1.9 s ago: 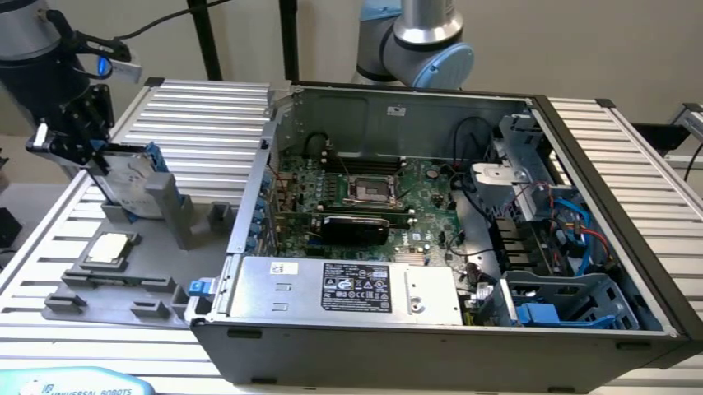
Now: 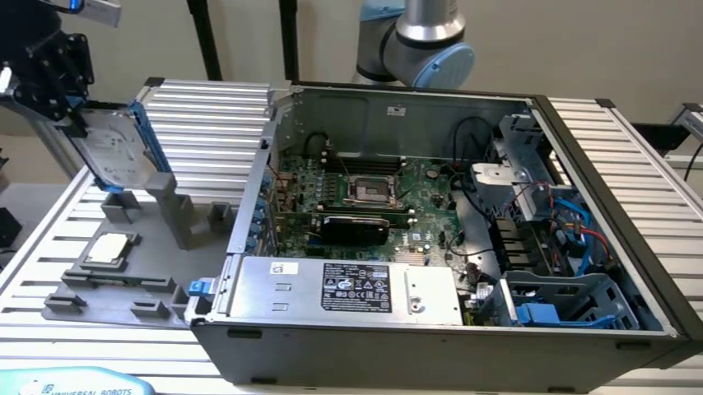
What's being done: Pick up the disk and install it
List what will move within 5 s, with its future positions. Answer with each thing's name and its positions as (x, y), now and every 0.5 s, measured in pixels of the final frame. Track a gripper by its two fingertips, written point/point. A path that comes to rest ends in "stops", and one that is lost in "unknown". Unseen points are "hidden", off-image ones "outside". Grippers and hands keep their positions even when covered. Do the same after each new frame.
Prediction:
hard disk in blue caddy: (118, 148) (119, 134) (121, 120) (123, 106) (133, 91) (144, 75) (158, 64) (175, 59) (191, 55) (210, 60) (230, 66)
gripper: (88, 125)/(79, 137) (83, 111)/(74, 123) (82, 96)/(72, 108) (87, 80)/(77, 91) (98, 62)/(88, 74) (109, 45)/(99, 56) (122, 30)/(112, 41) (138, 22)/(128, 33) (157, 22)/(148, 34) (177, 26)/(169, 38) (198, 32)/(190, 44)

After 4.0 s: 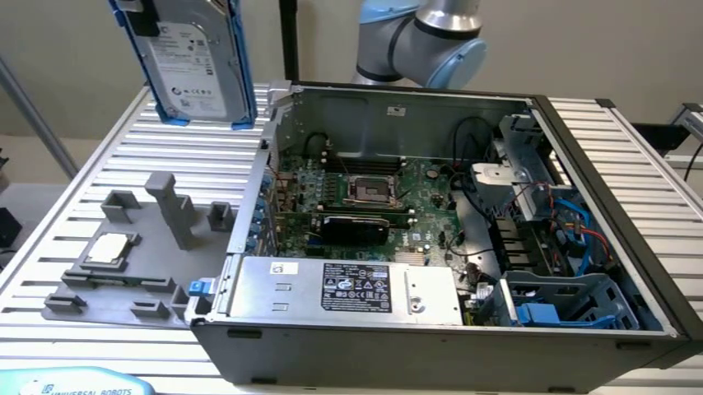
hard disk in blue caddy: (191, 55) (210, 60) (230, 66) (249, 71) (269, 77) (287, 84) (305, 92) (324, 99) (345, 105) (372, 114) (400, 122)
gripper: (157, 22)/(148, 34) (177, 26)/(169, 38) (198, 32)/(190, 44) (220, 37)/(213, 50) (241, 43)/(235, 56) (256, 50)/(251, 63) (273, 57)/(268, 71) (291, 64)/(287, 79) (311, 71)/(308, 87) (334, 78)/(332, 94) (359, 84)/(358, 101)

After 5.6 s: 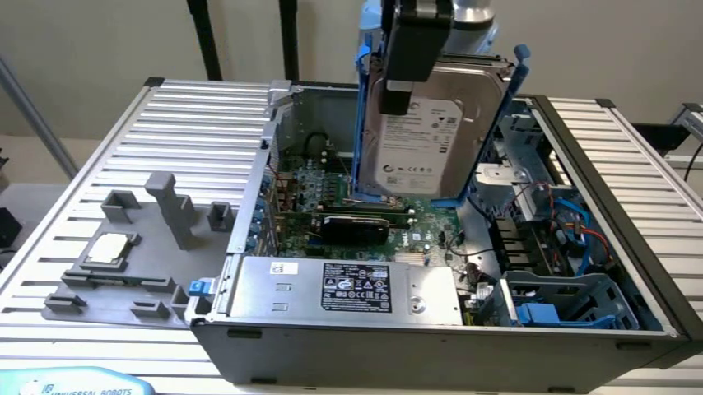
hard disk in blue caddy: (433, 132) (460, 139) (487, 146) (518, 154) (555, 163) (591, 179) (618, 194) (640, 208) stops
gripper: (390, 92)/(391, 110) (418, 99)/(420, 118) (446, 107)/(450, 126) (476, 115)/(482, 135) (508, 124)/(515, 145) (547, 138)/(557, 159) (583, 153)/(596, 176) (612, 167)/(626, 191) (622, 171)/(637, 195) stops

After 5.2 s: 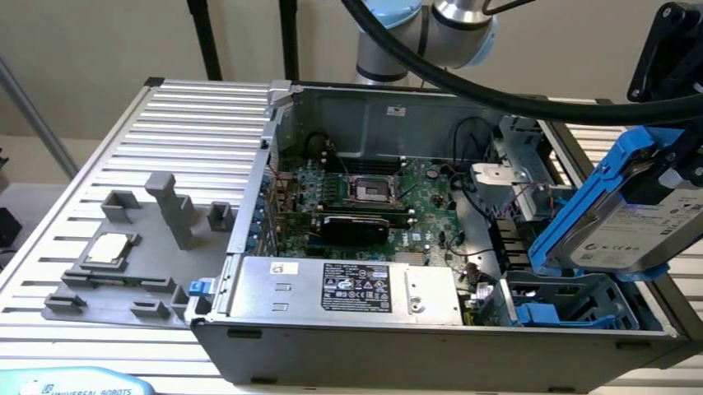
hard disk in blue caddy: (645, 211) (639, 216) (633, 220) (627, 225) (622, 230) (616, 236) (613, 239) (611, 241) (608, 244) (605, 248) (601, 252)
gripper: (622, 171)/(637, 195) (619, 173)/(634, 198) (612, 180)/(627, 204) (605, 188)/(620, 212) (601, 193)/(615, 217) (595, 201)/(609, 225) (593, 204)/(606, 228) (592, 206)/(605, 230) (590, 210)/(603, 234) (588, 214)/(601, 238) (584, 219)/(596, 242)

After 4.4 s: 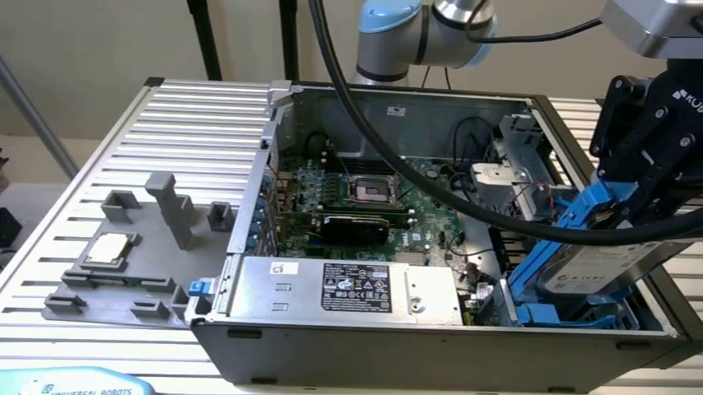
hard disk in blue caddy: (606, 247) (602, 251) (598, 256) (594, 259) (591, 262) (588, 266) (583, 270) (579, 274) (575, 278) (571, 282) (568, 285)
gripper: (588, 213)/(601, 237) (585, 218)/(597, 241) (580, 223)/(592, 246) (575, 226)/(587, 249) (570, 228)/(581, 251) (566, 233)/(577, 255) (562, 238)/(572, 261) (557, 244)/(567, 266) (552, 250)/(562, 272) (548, 255)/(557, 277) (543, 259)/(552, 281)

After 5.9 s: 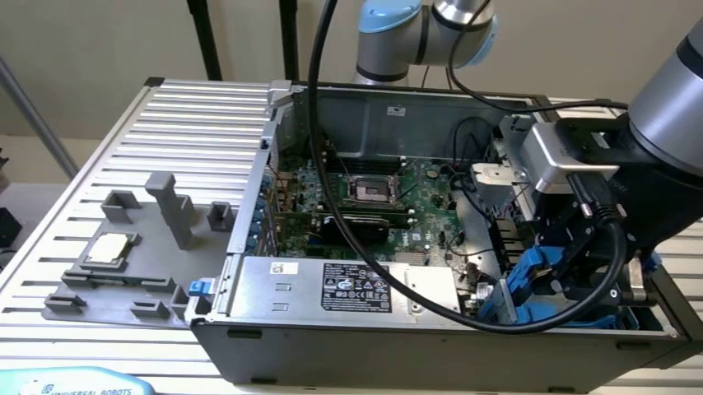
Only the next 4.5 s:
hard disk in blue caddy: (562, 292) (561, 294) (559, 296) (557, 299) (555, 302) (553, 306) stops
gripper: (535, 266)/(544, 288) (533, 269)/(541, 290) (531, 272)/(539, 292) (530, 272)/(538, 294) (529, 268)/(540, 296) (533, 265)/(544, 293) (542, 260)/(553, 289) (554, 256)/(567, 284) (569, 249)/(583, 277) (589, 237)/(604, 266)

